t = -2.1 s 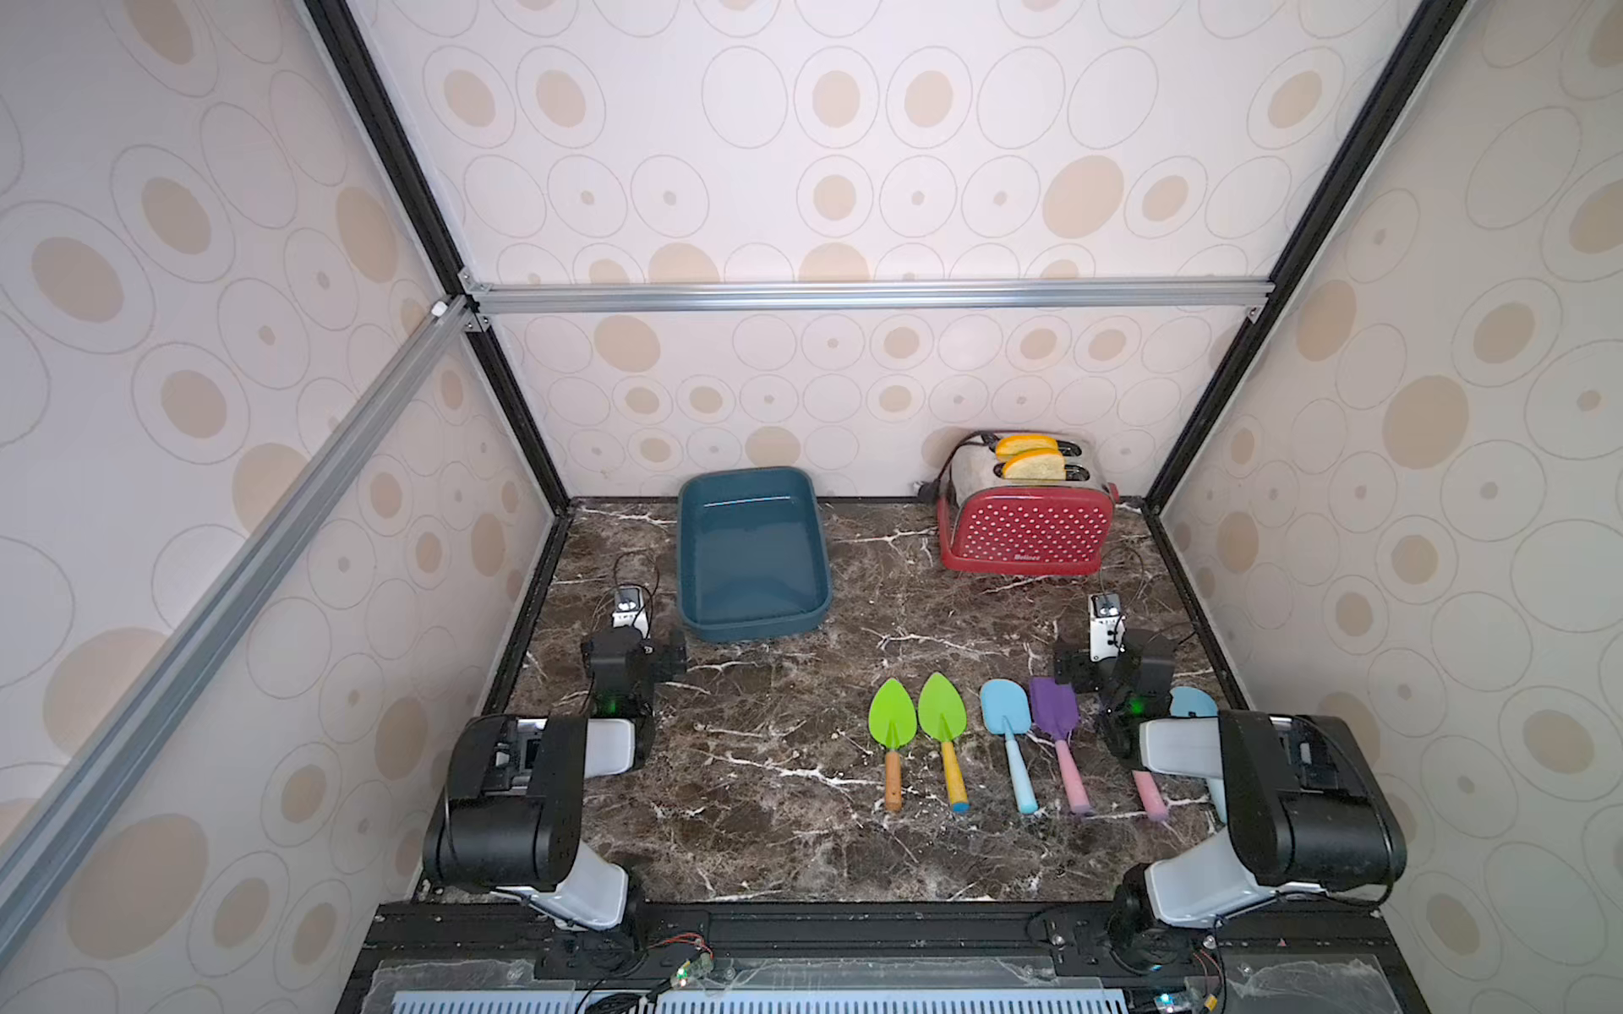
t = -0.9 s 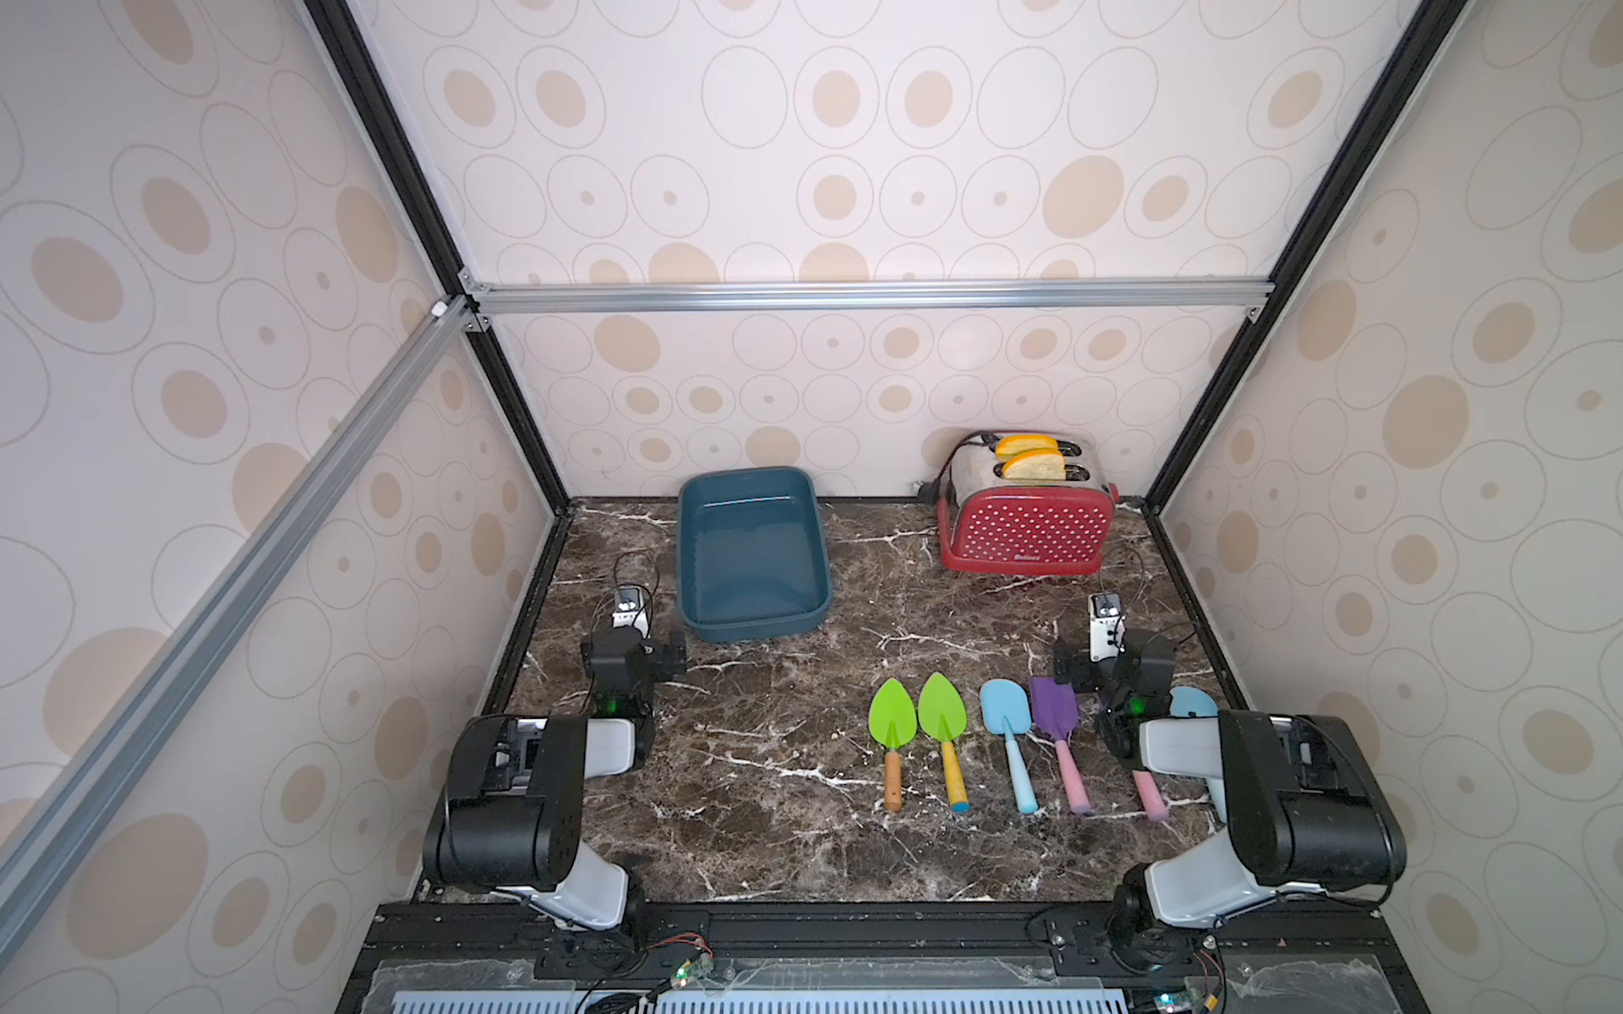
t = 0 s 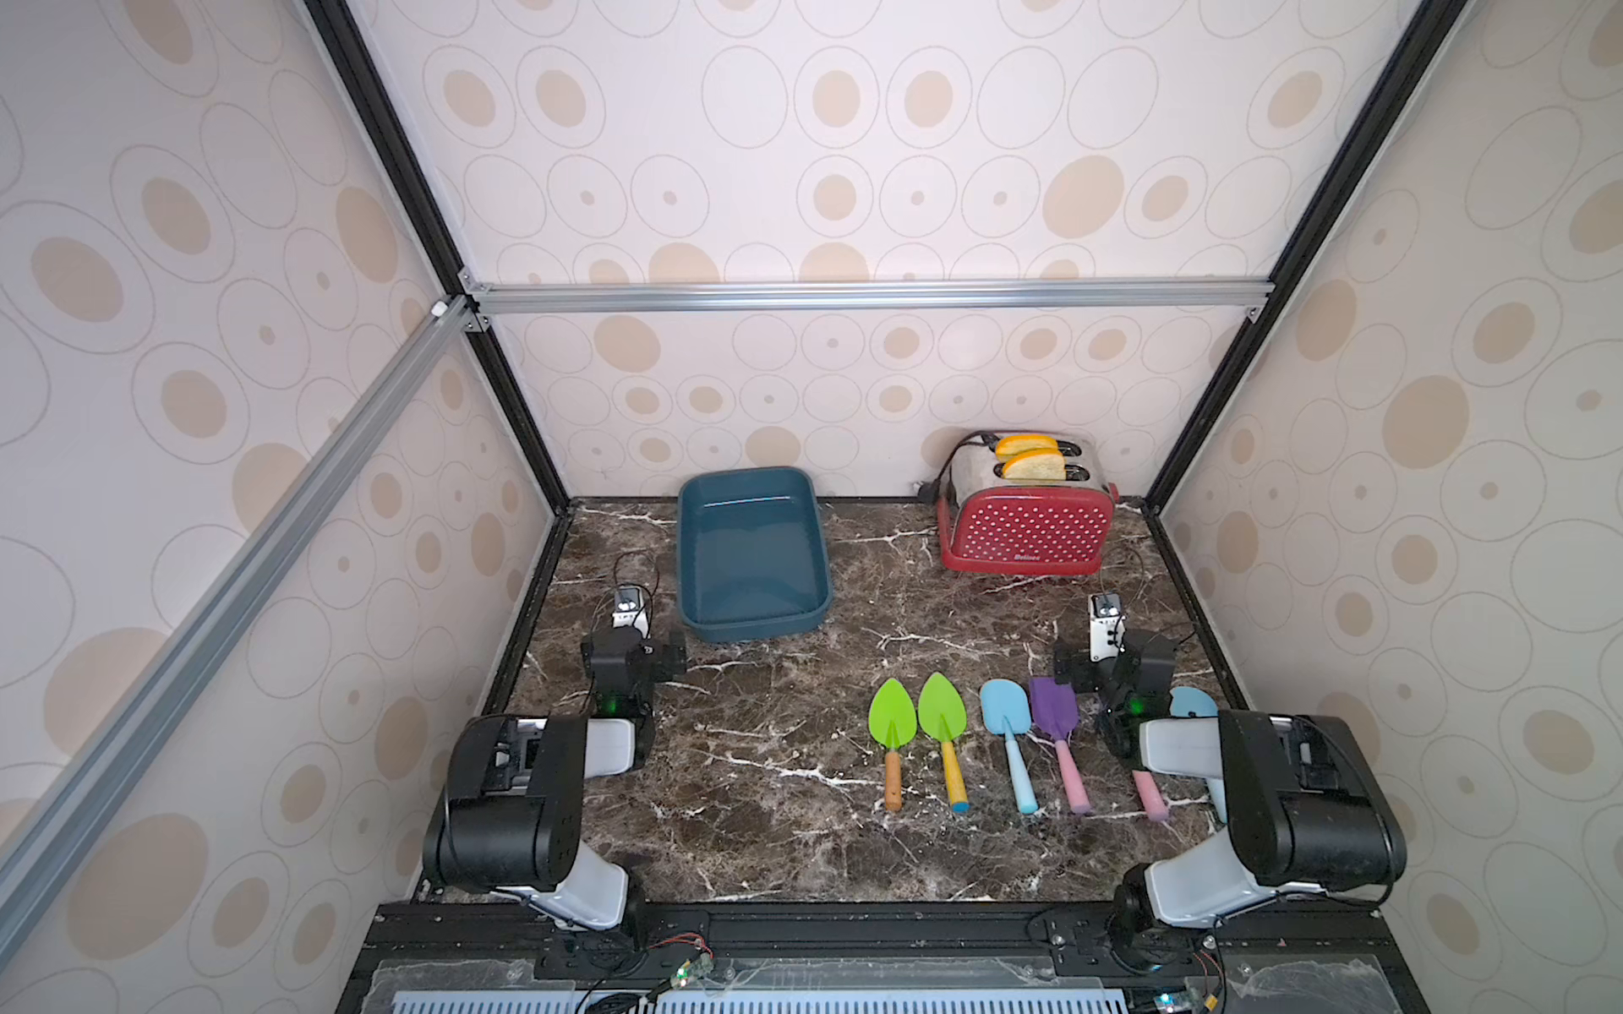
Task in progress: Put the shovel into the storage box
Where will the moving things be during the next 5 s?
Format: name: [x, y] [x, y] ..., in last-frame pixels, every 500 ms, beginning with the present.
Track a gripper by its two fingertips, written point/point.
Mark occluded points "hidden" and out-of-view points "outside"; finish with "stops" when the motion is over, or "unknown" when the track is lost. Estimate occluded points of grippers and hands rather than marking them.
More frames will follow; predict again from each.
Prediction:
teal storage box: [753, 553] [753, 553] [753, 553] [753, 553] [753, 553] [753, 553] [753, 553] [753, 553] [758, 557] [763, 563] [773, 590]
robot's left gripper: [606, 631]/[668, 626] [606, 631]/[668, 627] [606, 631]/[668, 626] [605, 632]/[668, 627] [585, 617]/[651, 607] [624, 521]/[675, 511] [654, 568]/[697, 558] [680, 584]/[700, 578] [691, 583]/[698, 581] [697, 592]/[702, 590] [703, 618]/[708, 618]
robot's right gripper: [1057, 639]/[1120, 632] [1057, 639]/[1120, 632] [1057, 639]/[1120, 632] [1059, 640]/[1121, 634] [1040, 619]/[1104, 606] [991, 609]/[1056, 584] [995, 640]/[1060, 615] [998, 645]/[1063, 619] stops

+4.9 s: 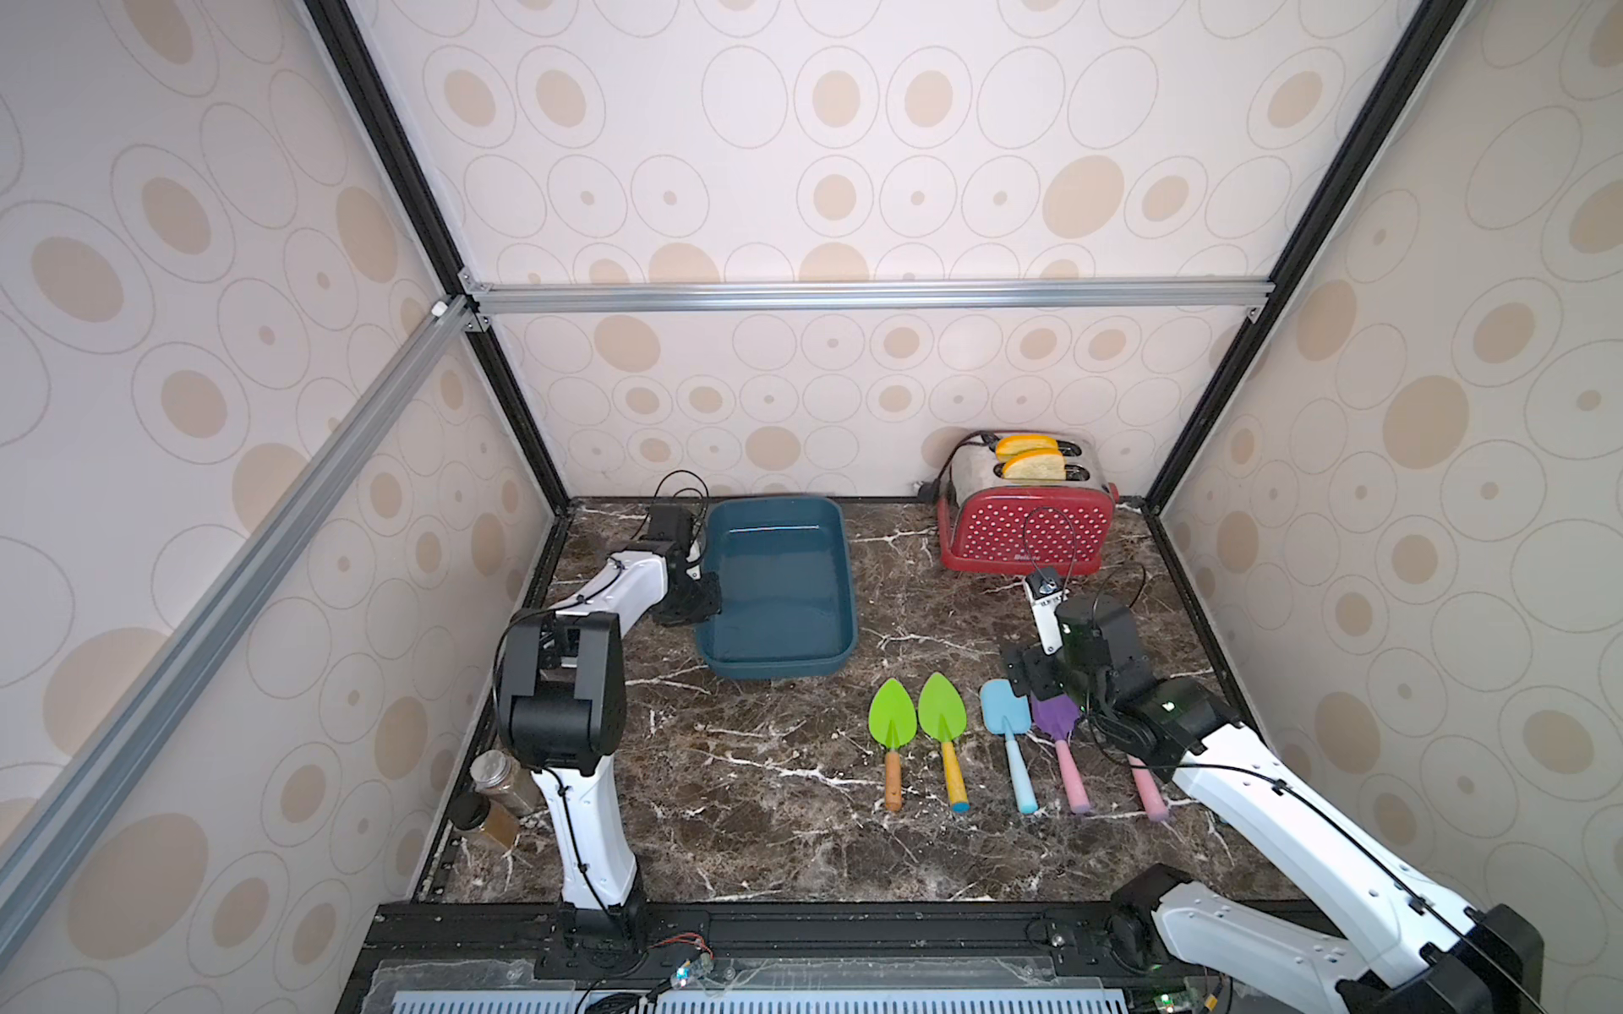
green shovel with wooden handle: [893, 735] [893, 735] [893, 735] hidden [899, 735] [895, 735] [885, 738] [888, 743] [885, 690] [849, 657] [819, 644]
robot's left gripper: [704, 614]/[709, 613] [691, 641]/[706, 638] [670, 594]/[704, 588] [666, 595]/[705, 587] [674, 593]/[713, 585] [675, 593]/[715, 585] [678, 593]/[720, 586] [699, 607]/[741, 596] [742, 628]/[771, 618] [765, 632]/[793, 623] [776, 634]/[797, 626]
robot's right gripper: [1008, 645]/[1075, 620] [1000, 649]/[1066, 623] [952, 692]/[1008, 664] [881, 771]/[929, 743] [873, 786]/[916, 764] [877, 792]/[916, 775] [896, 793]/[916, 784] [920, 800]/[934, 792] [913, 749]/[927, 739] [882, 709]/[895, 699] [853, 693]/[865, 682]

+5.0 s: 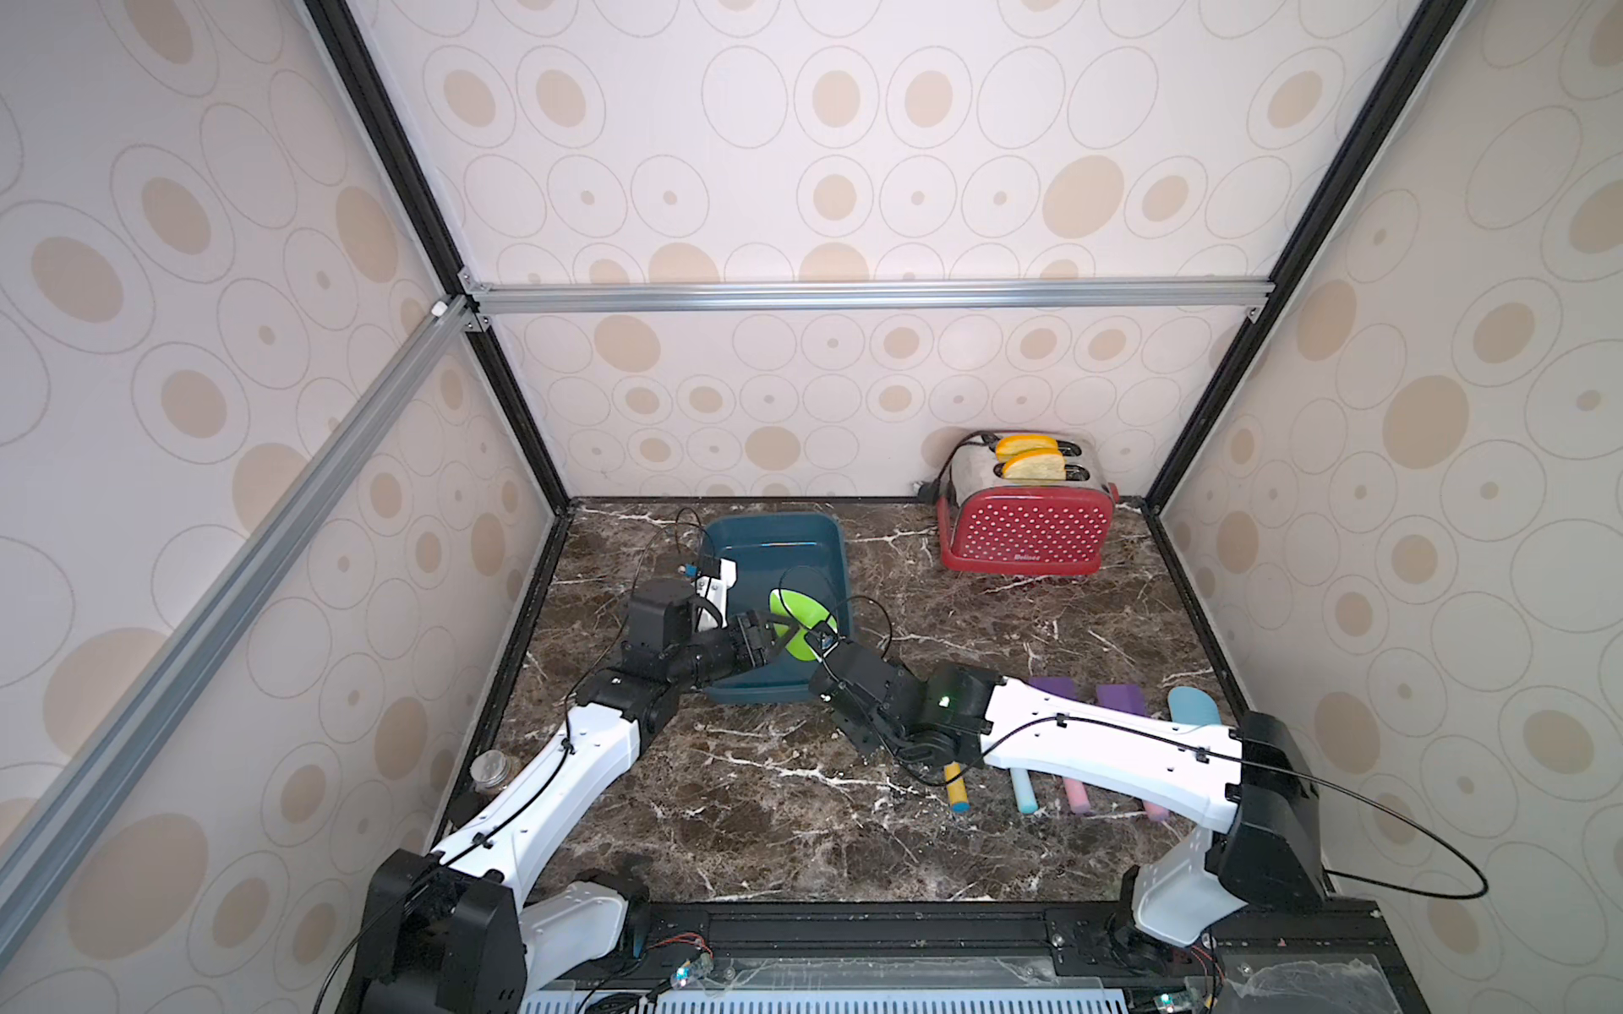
green shovel with wooden handle: [819, 644] [817, 641] [808, 595] [801, 565] [800, 577] [805, 603] [816, 622] stops
robot's left gripper: [776, 634]/[797, 626] [792, 627]/[794, 626] [789, 617]/[790, 617] [773, 537]/[774, 537] [786, 563]/[786, 563] [792, 585]/[793, 585] [801, 605]/[815, 602] [781, 559]/[807, 557] [766, 569]/[796, 568] [767, 566]/[798, 564] [778, 610]/[811, 602]
robot's right gripper: [853, 693]/[865, 682] [848, 698]/[864, 683] [855, 687]/[891, 658] [949, 702]/[991, 679] [1006, 732]/[1051, 716] [989, 738]/[1033, 721] [969, 739]/[1012, 720] [956, 739]/[1004, 718] [939, 768]/[980, 751] [942, 779]/[962, 772] [943, 766]/[957, 760]

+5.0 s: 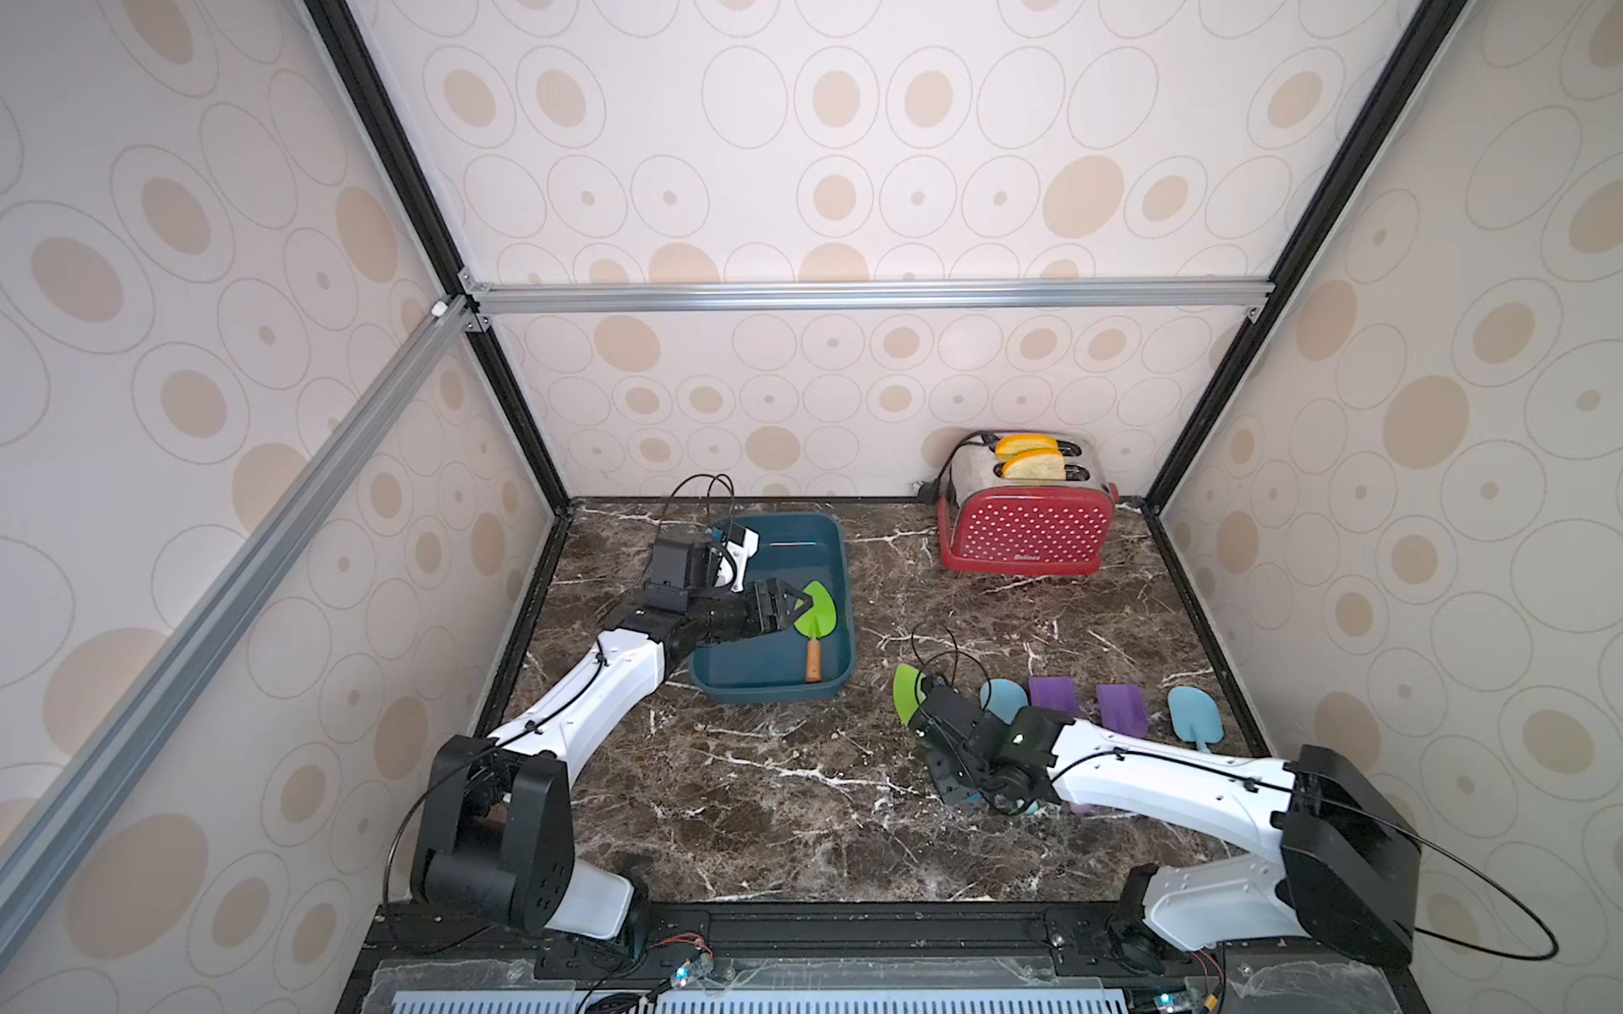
green shovel with yellow handle: [926, 717] [901, 656] [879, 644] [866, 637] [808, 577] [776, 577] [772, 601] [774, 618] stops
robot's left gripper: [778, 610]/[811, 602] [816, 617]/[844, 611] [839, 623]/[859, 619] [856, 618]/[857, 618] [802, 572]/[803, 571] [762, 554]/[765, 554] [764, 573]/[765, 573] [764, 601]/[768, 601] [750, 600]/[773, 599] [743, 540]/[772, 538] [777, 563]/[806, 562]
robot's right gripper: [943, 766]/[957, 760] [919, 699]/[934, 691] [899, 690]/[913, 681] [890, 693]/[904, 683] [930, 684]/[964, 664] [993, 727]/[1033, 711] [1017, 746]/[1059, 733] [1012, 748]/[1055, 735] [1006, 748]/[1049, 735] [1009, 760]/[1053, 751] [1000, 775]/[1036, 770]

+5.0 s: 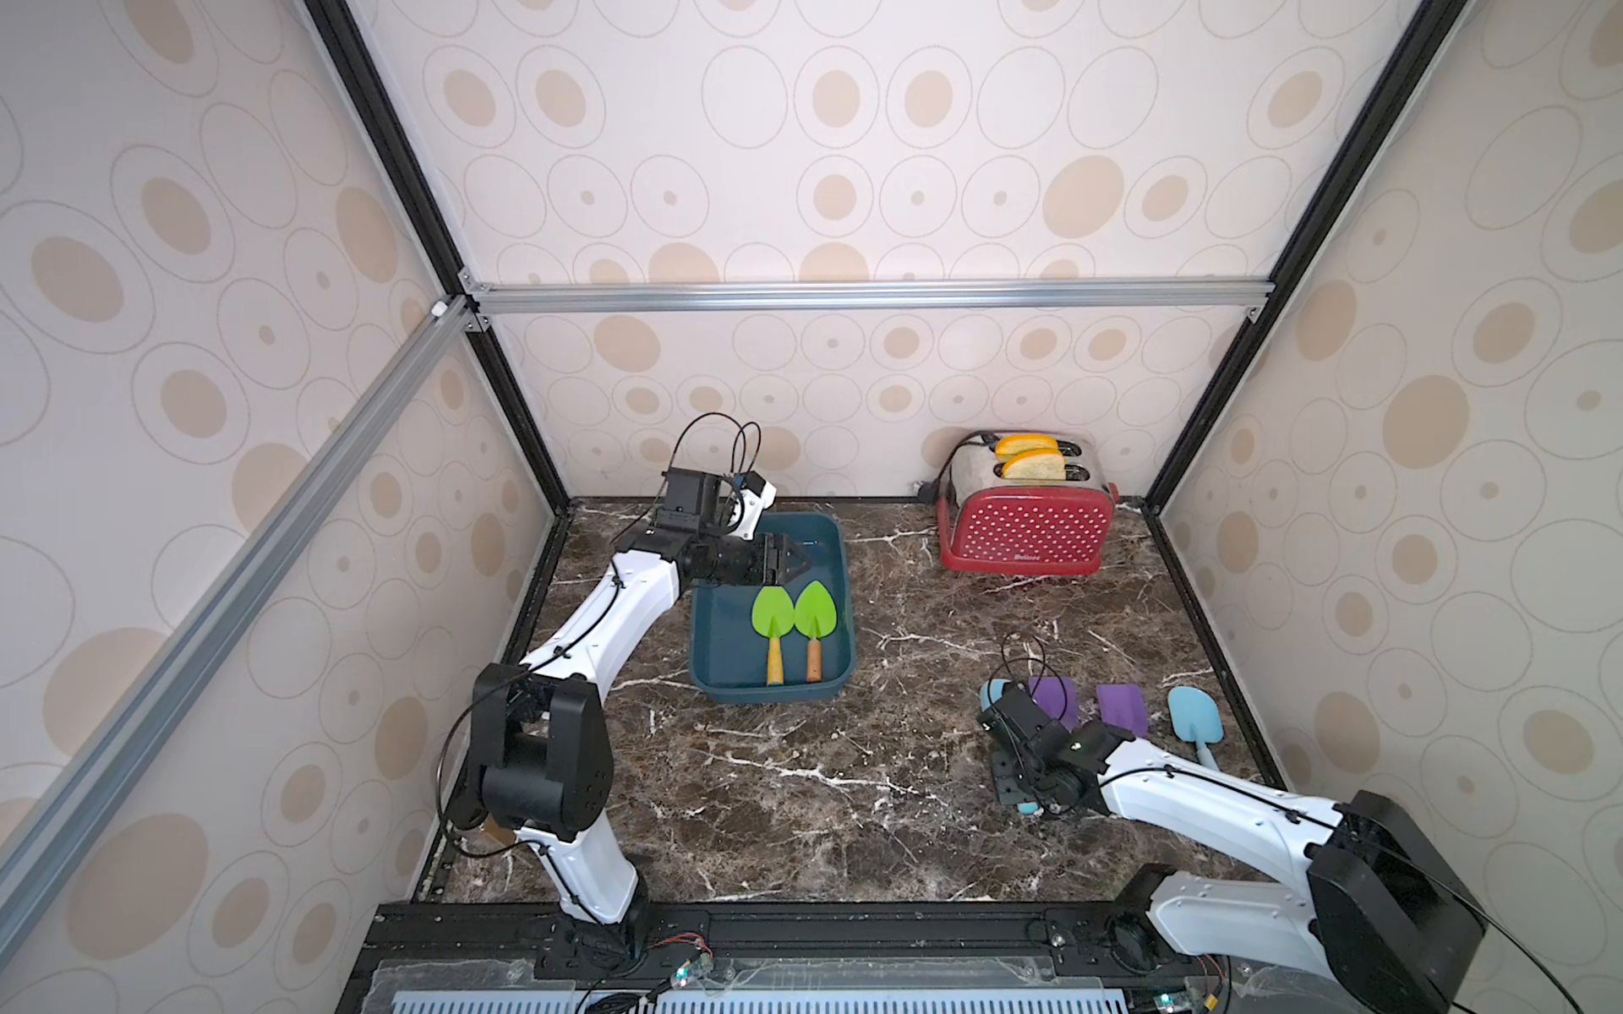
light blue shovel: [1012, 735] [999, 735] [984, 730] [941, 669] [895, 657] [872, 626] [857, 626] [854, 620] [838, 607] [784, 575] [756, 588]
robot's left gripper: [777, 563]/[806, 562] [778, 567]/[808, 565] [780, 579]/[810, 574] [778, 591]/[807, 583] [794, 593]/[820, 586] [824, 608]/[848, 604] [836, 604]/[843, 602] [839, 600]/[841, 599] [809, 565]/[811, 564] [762, 549]/[765, 548] [742, 560]/[744, 560]
robot's right gripper: [1000, 775]/[1036, 770] [995, 772]/[1011, 772] [985, 766]/[1000, 764] [947, 707]/[961, 702] [912, 697]/[926, 690] [892, 665]/[906, 656] [876, 668]/[889, 659] [869, 668]/[889, 654] [912, 661]/[943, 640] [951, 684]/[984, 665] [980, 705]/[1014, 688]

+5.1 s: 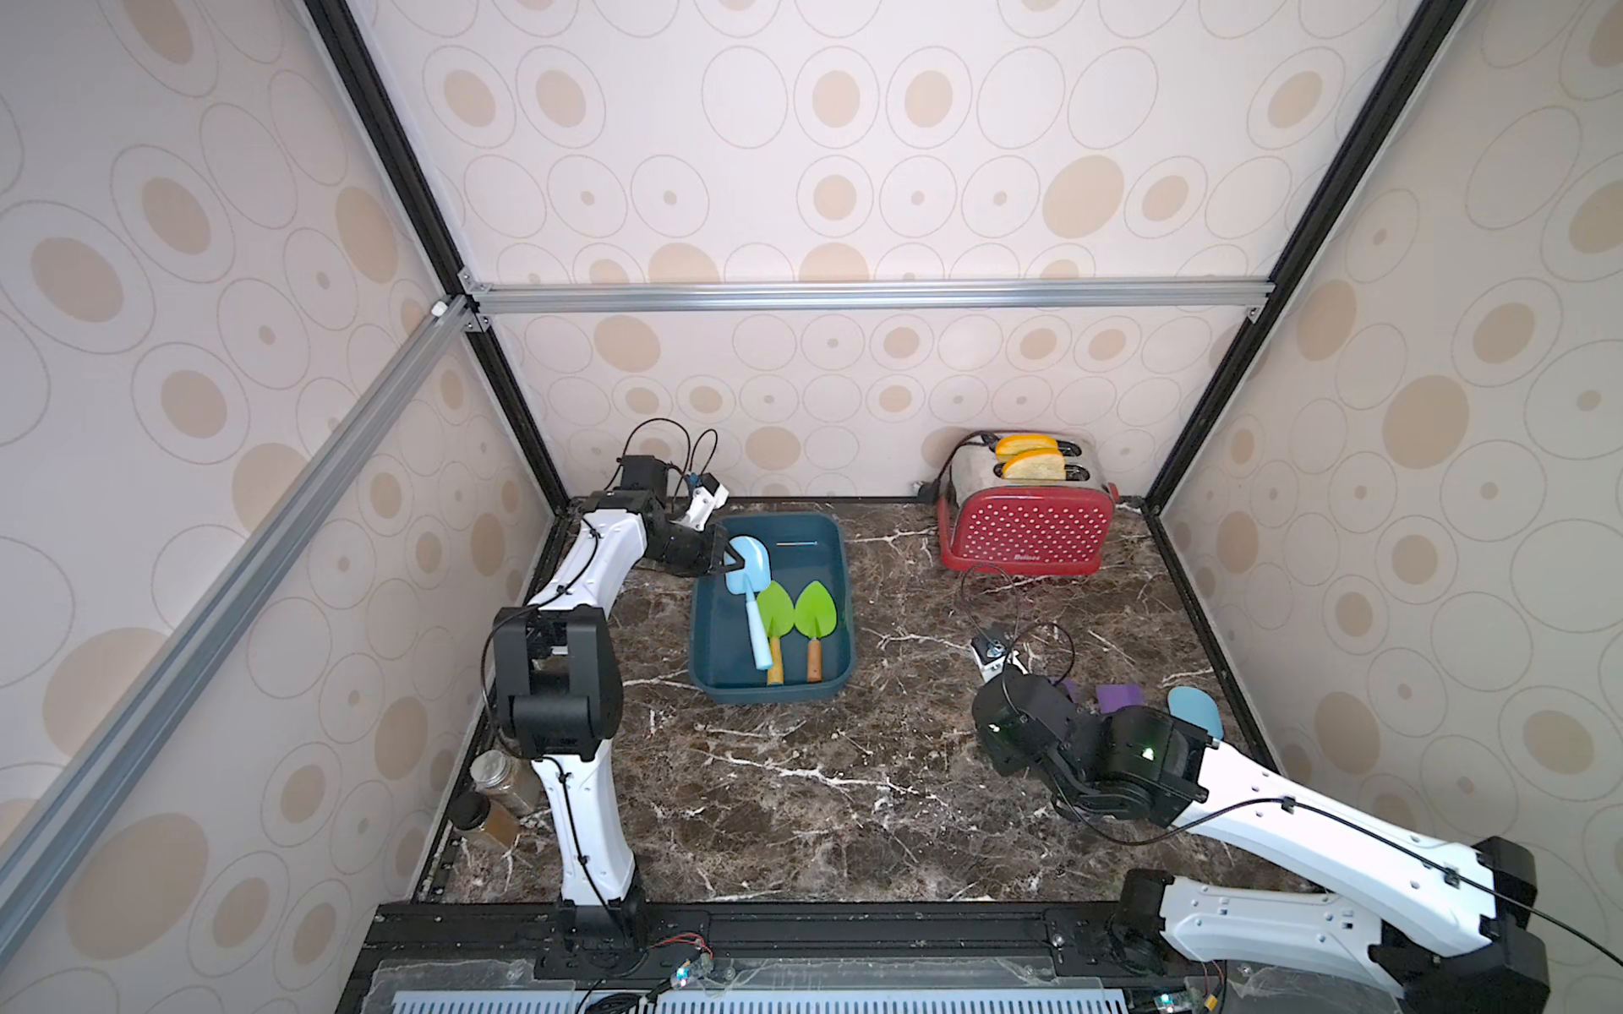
light blue shovel: [751, 591] [733, 621] [730, 637] [724, 644] stops
purple shovel with pink handle: [1060, 735] [1060, 735] [1060, 735] [1060, 735] [1060, 735] [1060, 735] [1060, 735] [1059, 731] [1018, 703] [925, 638] [895, 629]
robot's left gripper: [738, 564]/[741, 564] [725, 596]/[728, 596] [726, 617]/[729, 617] [711, 620]/[731, 619] [706, 551]/[733, 550] [766, 575]/[795, 574] [771, 579]/[799, 576] [771, 573]/[800, 570] [810, 600]/[838, 597] [840, 617]/[865, 615] [846, 620]/[871, 618]
robot's right gripper: [983, 707]/[1017, 690] [988, 715]/[1021, 699] [986, 714]/[1020, 697] [986, 717]/[1021, 701] [1008, 721]/[1053, 708] [1065, 772]/[1111, 773] [1044, 770]/[1083, 779] [1047, 786]/[1062, 790] [1012, 752]/[1028, 752] [938, 695]/[952, 689] [911, 687]/[925, 680]

